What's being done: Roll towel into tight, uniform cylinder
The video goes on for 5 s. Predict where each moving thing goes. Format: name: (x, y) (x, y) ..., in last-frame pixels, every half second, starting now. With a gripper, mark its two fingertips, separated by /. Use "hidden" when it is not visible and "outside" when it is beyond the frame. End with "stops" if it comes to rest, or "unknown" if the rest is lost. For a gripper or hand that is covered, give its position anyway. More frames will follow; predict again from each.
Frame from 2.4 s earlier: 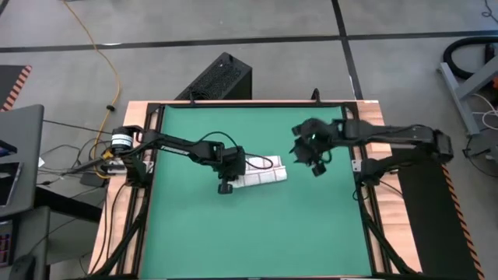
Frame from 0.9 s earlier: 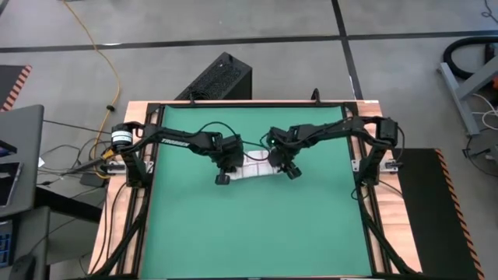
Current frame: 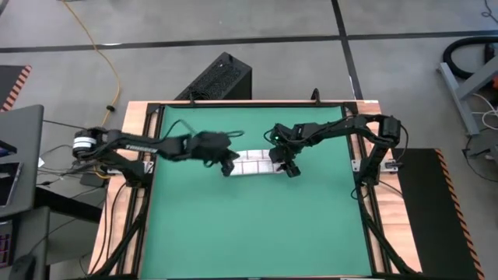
white checked towel: (254, 163) (253, 163) (253, 163) (252, 163) (250, 161) (248, 159) (251, 163) (260, 170) (264, 171) stops
robot's left gripper: (240, 154)/(240, 154) (235, 165)/(235, 165) (229, 171)/(229, 171) (229, 173)/(229, 173) (229, 173)/(229, 173) (229, 174)/(229, 174) (231, 179)/(231, 179) (232, 187)/(232, 187) (246, 162)/(246, 162) (253, 169)/(253, 169) (251, 174)/(251, 174)
robot's right gripper: (279, 172)/(275, 164) (277, 172)/(273, 164) (276, 169)/(273, 160) (283, 172)/(274, 162) (278, 170)/(270, 160) (278, 166)/(275, 156) (279, 166)/(279, 165) (286, 173)/(286, 173) (286, 172)/(286, 172) (286, 176)/(286, 175) (285, 176)/(284, 176)

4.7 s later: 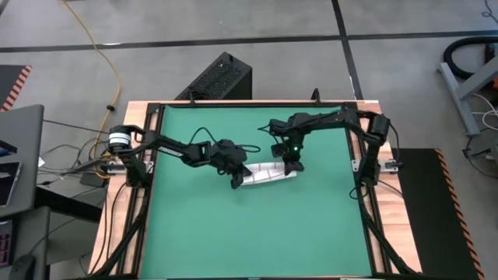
white checked towel: (265, 173) (264, 173) (260, 170) (256, 168) (256, 166) (254, 162) (253, 160) (252, 159) (252, 158) (251, 157) (249, 153)
robot's left gripper: (253, 173)/(253, 173) (249, 175)/(249, 175) (248, 179)/(248, 179) (247, 181)/(247, 181) (245, 177)/(245, 177) (249, 165)/(249, 165) (247, 164)/(247, 164) (246, 168)/(246, 168) (239, 163)/(239, 163) (234, 156)/(234, 156) (230, 152)/(230, 152)
robot's right gripper: (285, 174)/(285, 174) (283, 172)/(283, 171) (276, 159)/(276, 158) (271, 151)/(272, 151) (272, 149)/(273, 149) (272, 150)/(272, 150) (271, 150)/(272, 150) (271, 150)/(272, 150) (272, 151)/(273, 150) (274, 151)/(274, 151) (270, 142)/(272, 139)

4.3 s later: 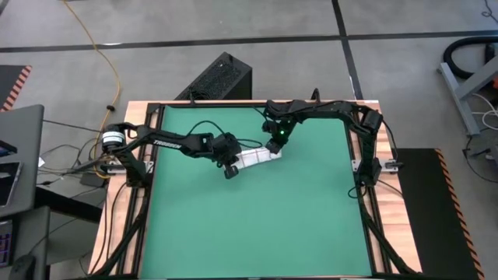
white checked towel: (252, 158) (250, 155) (247, 151) (245, 148) (247, 151) (248, 154) stops
robot's left gripper: (236, 160)/(236, 160) (230, 152)/(230, 152) (230, 152)/(230, 152) (229, 152)/(229, 152) (229, 154)/(229, 154) (230, 156)/(230, 156) (237, 162)/(237, 162) (230, 163)/(230, 163) (226, 161)/(226, 161) (225, 159)/(225, 159) (227, 153)/(227, 153)
robot's right gripper: (273, 152)/(274, 151) (273, 152)/(274, 149) (264, 129)/(264, 125) (259, 141)/(259, 138) (263, 143)/(264, 141) (264, 151)/(266, 149) (269, 160)/(271, 158) (270, 160)/(272, 158) (270, 159)/(272, 157) (269, 159)/(270, 156) (264, 153)/(266, 150)

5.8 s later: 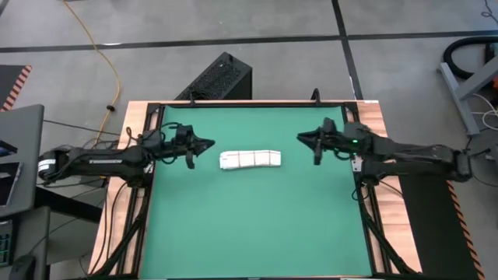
robot's left gripper: (215, 142)/(215, 142) (204, 149)/(204, 149) (204, 152)/(204, 152) (203, 150)/(203, 150) (204, 161)/(204, 161) (196, 159)/(196, 159) stops
robot's right gripper: (296, 136)/(297, 133) (311, 145)/(312, 142) stops

